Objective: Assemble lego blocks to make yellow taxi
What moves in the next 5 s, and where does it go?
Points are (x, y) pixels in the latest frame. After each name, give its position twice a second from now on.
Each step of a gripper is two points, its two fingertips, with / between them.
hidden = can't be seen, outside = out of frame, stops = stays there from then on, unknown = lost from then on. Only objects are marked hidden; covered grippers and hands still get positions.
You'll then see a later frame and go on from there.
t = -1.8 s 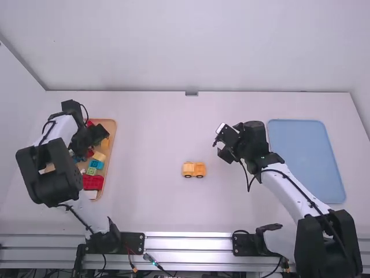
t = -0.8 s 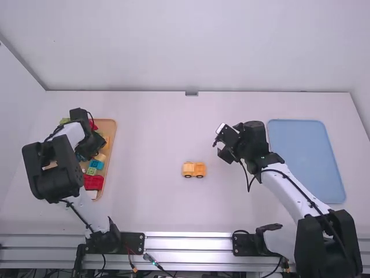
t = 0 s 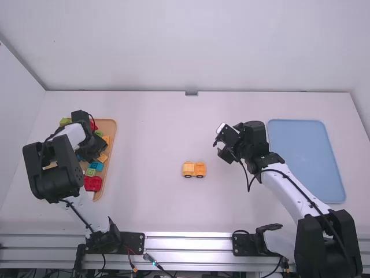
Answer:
yellow lego brick: (102, 158) (101, 158) (101, 159) (101, 160) (99, 153) (111, 140) (149, 135) (174, 133) (180, 134) (186, 135) (196, 139)
large red lego brick: (90, 184) (88, 185) (81, 184) (79, 184) (79, 184) (79, 184) hidden hidden hidden hidden hidden
robot's left gripper: (94, 160)/(102, 151) (95, 162)/(104, 152) (97, 167)/(106, 157) (99, 164)/(104, 159) (97, 156)/(99, 154) (105, 136)/(107, 134) (138, 120)/(141, 121) (179, 137)/(180, 140) (186, 138)/(186, 141) (186, 138)/(186, 141) (185, 132)/(188, 148)
robot's right gripper: (219, 148)/(233, 128) (219, 148)/(233, 128) (219, 147)/(233, 127) (219, 147)/(233, 127) (216, 144)/(232, 124) (206, 132)/(223, 114) (207, 123)/(221, 110) (193, 137)/(194, 120) (189, 139)/(187, 128) (187, 139)/(186, 132) (187, 137)/(186, 133)

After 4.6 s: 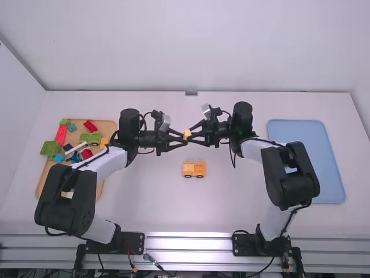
yellow lego brick: (187, 135) (198, 140) (209, 145) (220, 151) hidden hidden hidden (220, 170) stops
robot's left gripper: (185, 138)/(186, 140) (184, 130)/(189, 148) (175, 126)/(186, 140) (166, 123)/(178, 137) (165, 120)/(175, 139) (164, 121)/(174, 139) (164, 120)/(174, 139) (169, 127)/(174, 149) (181, 139)/(181, 162) (187, 146)/(186, 169) (187, 147)/(186, 169)
robot's right gripper: (187, 138)/(186, 133) (187, 137)/(186, 132) (202, 128)/(204, 126) (219, 151)/(222, 147) (224, 168)/(225, 162) (219, 175)/(220, 170) (217, 177)/(219, 157) (215, 163)/(217, 141) (215, 176)/(217, 153) (218, 182)/(220, 162) (217, 176)/(217, 164)

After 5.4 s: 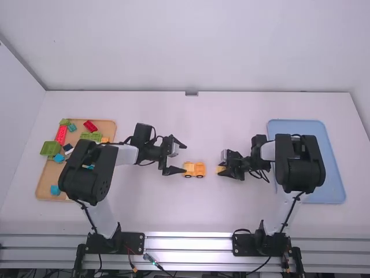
yellow lego brick: (221, 170) (221, 168) (216, 162) (214, 160) (209, 159) (204, 158) (203, 159) (201, 165) stops
robot's left gripper: (187, 148)/(186, 170) (188, 151)/(188, 174) (191, 160)/(191, 181) (191, 163)/(191, 180) (191, 164)/(191, 175) stops
robot's right gripper: (218, 173)/(218, 167) (218, 171)/(219, 165) (214, 165)/(213, 159) (211, 164)/(210, 158) (205, 163)/(205, 157) (201, 162)/(201, 156) (201, 161)/(201, 155) (198, 168)/(198, 162) (197, 165)/(197, 159) (198, 168)/(198, 162) (198, 169)/(198, 162)

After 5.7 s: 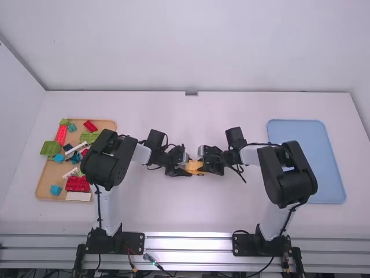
robot's right gripper: (198, 169)/(198, 163) (198, 171)/(198, 159) (197, 168)/(198, 162) (198, 169)/(198, 164) (197, 170)/(198, 164) (197, 171)/(197, 160) (199, 160)/(199, 159) (196, 164)/(196, 164) (199, 165)/(199, 165) (196, 164)/(196, 164) (200, 159)/(200, 153)

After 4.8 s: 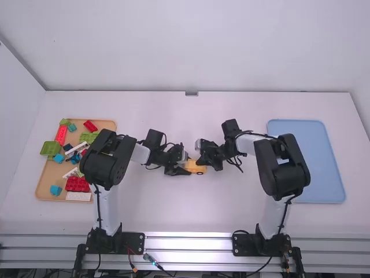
robot's left gripper: (191, 161)/(190, 172) (191, 157)/(190, 177) (184, 154)/(186, 172) (147, 115)/(162, 128) (104, 114)/(127, 121) (92, 129)/(108, 128) (99, 139)/(111, 138) (99, 141)/(110, 141) (95, 145)/(106, 144) (100, 146)/(110, 145) (102, 146)/(111, 145)
robot's right gripper: (197, 163)/(197, 163) (202, 154)/(206, 134) (204, 152)/(210, 134) (204, 152)/(210, 133) (211, 150)/(219, 131) (218, 145)/(227, 127) stops

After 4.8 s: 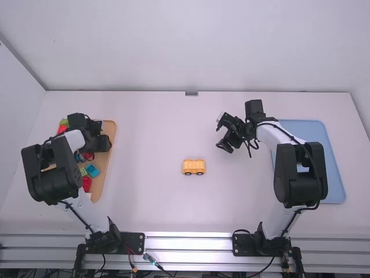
yellow lego brick: hidden hidden hidden hidden hidden (105, 144) (105, 144) (105, 143) (109, 139) (116, 131) (150, 147)
robot's left gripper: (101, 146)/(110, 145) (101, 146)/(111, 145) (98, 145)/(112, 143) (99, 145)/(112, 143) (99, 144)/(110, 142) (100, 144)/(109, 143) (101, 145)/(109, 144) (101, 146)/(109, 145) (104, 145)/(106, 144) (112, 136)/(115, 136) (146, 151)/(148, 154)
robot's right gripper: (217, 145)/(227, 128) (217, 145)/(227, 128) (215, 145)/(224, 127) (214, 145)/(223, 127) (214, 145)/(223, 127) (214, 145)/(222, 127) (214, 145)/(223, 127) (214, 145)/(223, 127) (214, 145)/(223, 127) (213, 145)/(222, 127) (210, 149)/(216, 130)

